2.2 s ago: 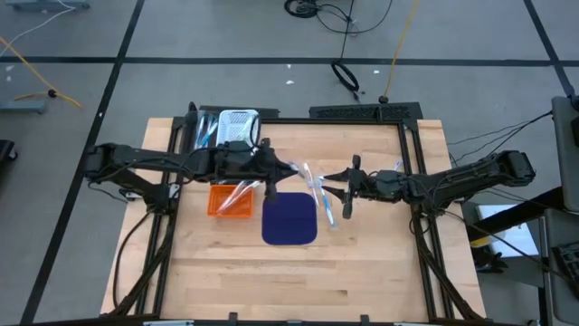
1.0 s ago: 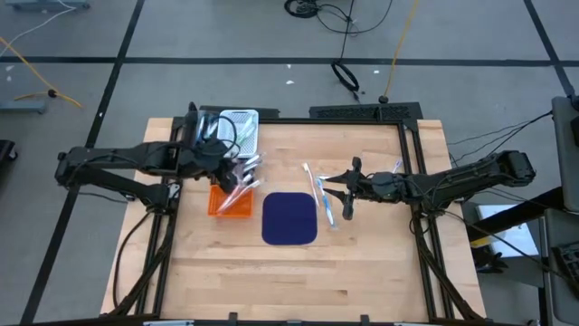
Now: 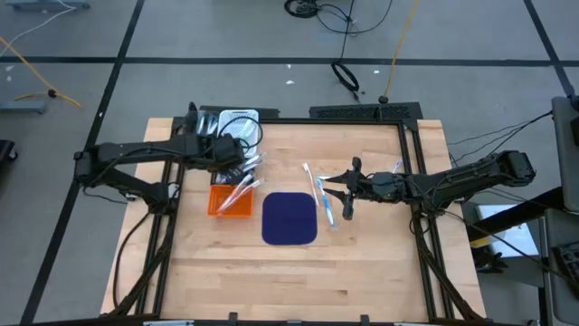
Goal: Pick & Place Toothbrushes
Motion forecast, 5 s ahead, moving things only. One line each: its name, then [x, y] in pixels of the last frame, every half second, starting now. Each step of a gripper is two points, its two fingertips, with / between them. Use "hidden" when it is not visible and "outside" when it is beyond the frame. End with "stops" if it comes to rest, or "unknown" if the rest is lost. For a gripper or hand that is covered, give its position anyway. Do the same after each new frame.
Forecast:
robot's left gripper: [226, 162]/[227, 162] [226, 158]/[233, 164] [231, 154]/[241, 164] [266, 153]/[273, 165] [279, 163]/[284, 177] [293, 176]/[298, 189] [299, 180]/[303, 194] stops
robot's right gripper: [324, 188]/[326, 181] [324, 189]/[326, 181] [324, 189]/[326, 182] [333, 182]/[337, 176] [354, 181]/[358, 176] [363, 185]/[366, 179] [363, 189]/[366, 183] [365, 188]/[365, 187] [355, 184]/[355, 184] [354, 178]/[354, 178] [350, 180]/[352, 177]

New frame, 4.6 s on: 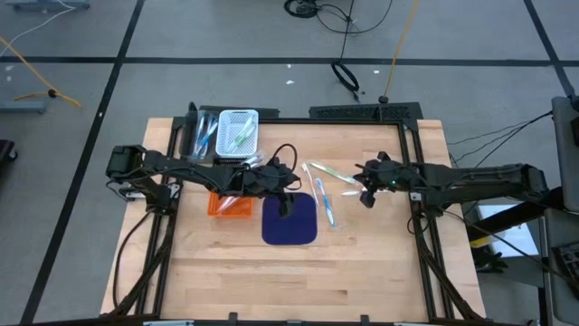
wrapped green toothbrush: [333, 173] [333, 173] [333, 171] [333, 170] [332, 169] [328, 169] [324, 170] [321, 171] [320, 173] [307, 168] [267, 148]
robot's left gripper: [300, 180]/[305, 193] [300, 179]/[305, 193] [300, 179]/[305, 193] [301, 179]/[305, 193] [301, 179]/[306, 193] [312, 170]/[317, 184] [315, 160]/[320, 174] [315, 159]/[321, 173] [318, 166]/[319, 168] [318, 170]/[318, 171] [269, 136]/[270, 136]
robot's right gripper: [354, 177]/[354, 177] [349, 180]/[352, 175] [345, 184]/[349, 175] [347, 182]/[349, 177] [347, 177]/[347, 177] [335, 170]/[335, 170] [333, 181]/[333, 180] [332, 184]/[333, 183] [331, 184]/[331, 184] [331, 184]/[333, 178] [332, 186]/[334, 177]

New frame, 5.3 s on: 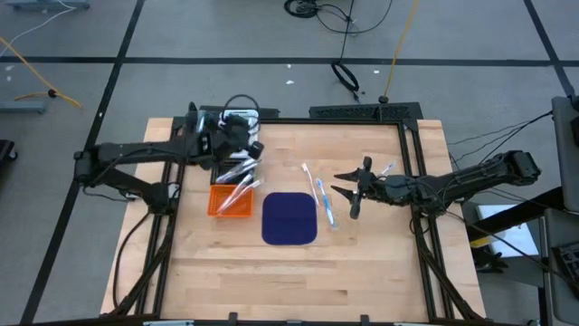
robot's left gripper: [250, 125]/[250, 126] [235, 122]/[235, 123] [236, 128]/[237, 129] [234, 128]/[239, 131] [237, 126]/[246, 132] [272, 145]/[277, 153] [284, 159]/[287, 168] stops
robot's right gripper: [332, 186]/[335, 177] [332, 186]/[334, 177] [332, 186]/[334, 177] [332, 186]/[334, 177] [333, 188]/[335, 179] [349, 194]/[351, 188] [366, 195]/[367, 191] [368, 191]/[370, 186] [365, 184]/[366, 180] stops

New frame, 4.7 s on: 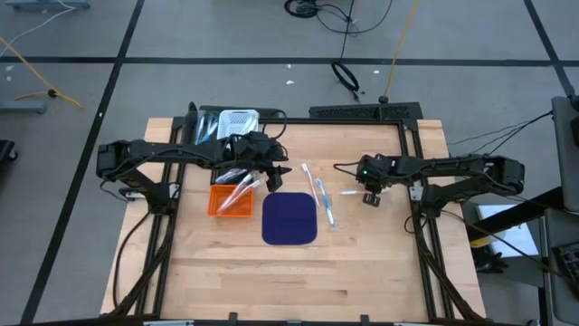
wrapped purple toothbrush: hidden hidden hidden hidden hidden [374, 175] [336, 162] [325, 167] [321, 172] [321, 173] [298, 169]
robot's left gripper: [288, 160]/[291, 169] [288, 160]/[291, 170] [288, 160]/[291, 170] [288, 160]/[291, 170] [288, 160]/[291, 170] [288, 160]/[292, 169] [299, 153]/[302, 163] [309, 161]/[311, 172] [323, 165]/[324, 177] [324, 171]/[324, 172] [315, 167]/[316, 167]
robot's right gripper: [366, 184]/[367, 181] [362, 176]/[362, 176] [363, 179]/[363, 176] [360, 176]/[362, 166] [362, 175]/[362, 170] [356, 167]/[356, 166] [330, 156]/[330, 156] [325, 158]/[325, 157] [320, 163]/[321, 162] [320, 163]/[321, 161] [320, 169]/[321, 159]

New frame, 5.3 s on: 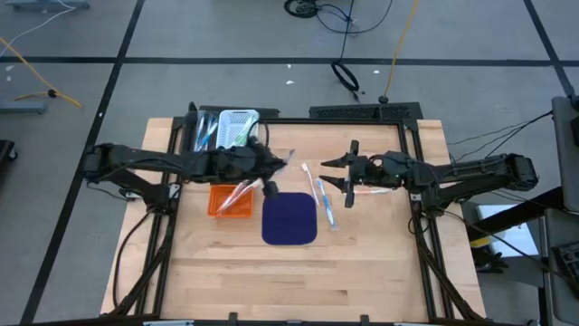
wrapped purple toothbrush: [281, 166] [256, 166] [240, 167] stops
wrapped orange and white toothbrush: [365, 191] [365, 191] [365, 191] [365, 191] [365, 191] [365, 191] [365, 191] [365, 191] [365, 191] [361, 188] [343, 182]
robot's left gripper: [289, 163]/[289, 164] [247, 160]/[247, 160] [238, 161]/[238, 161] [236, 166]/[237, 167] [236, 166]/[239, 168] [235, 158]/[244, 167] [257, 156]/[264, 165] [261, 158]/[266, 167] stops
robot's right gripper: [320, 175]/[322, 164] [320, 178]/[322, 167] [320, 180]/[322, 169] [320, 180]/[322, 169] [321, 180]/[322, 170] [325, 189]/[327, 181] [342, 196]/[344, 189] [354, 194]/[355, 188] [357, 196]/[358, 190] [357, 193]/[358, 192] [337, 183]/[337, 182]

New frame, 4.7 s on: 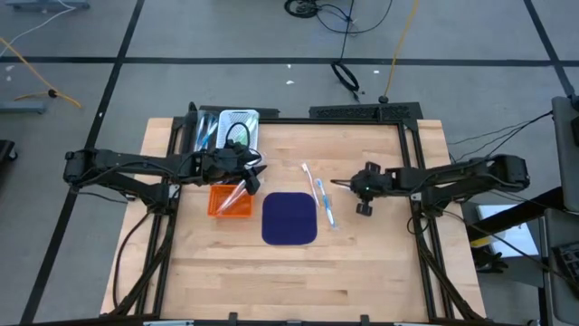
wrapped orange and white toothbrush: [358, 187] [333, 178] [327, 179] [321, 181] [314, 183] [311, 184] [299, 183] [274, 185] [253, 190] [237, 195] [236, 196]
robot's left gripper: [261, 157]/[267, 166] [267, 156]/[273, 165] [297, 168]/[299, 180] [308, 174]/[310, 186] [312, 174]/[314, 186] [315, 181]/[316, 186] [314, 182]/[314, 183] [271, 183]/[271, 183] [243, 194]/[243, 194] [237, 196]/[237, 196] [234, 197]/[235, 198]
robot's right gripper: [354, 191]/[354, 190] [329, 177]/[329, 176] [328, 174]/[328, 173] [320, 177]/[320, 176] [312, 179]/[312, 179] [310, 180]/[310, 178] [310, 181]/[310, 176] [315, 185]/[316, 180] [316, 190]/[317, 185] [319, 194]/[320, 189] [322, 198]/[323, 193]

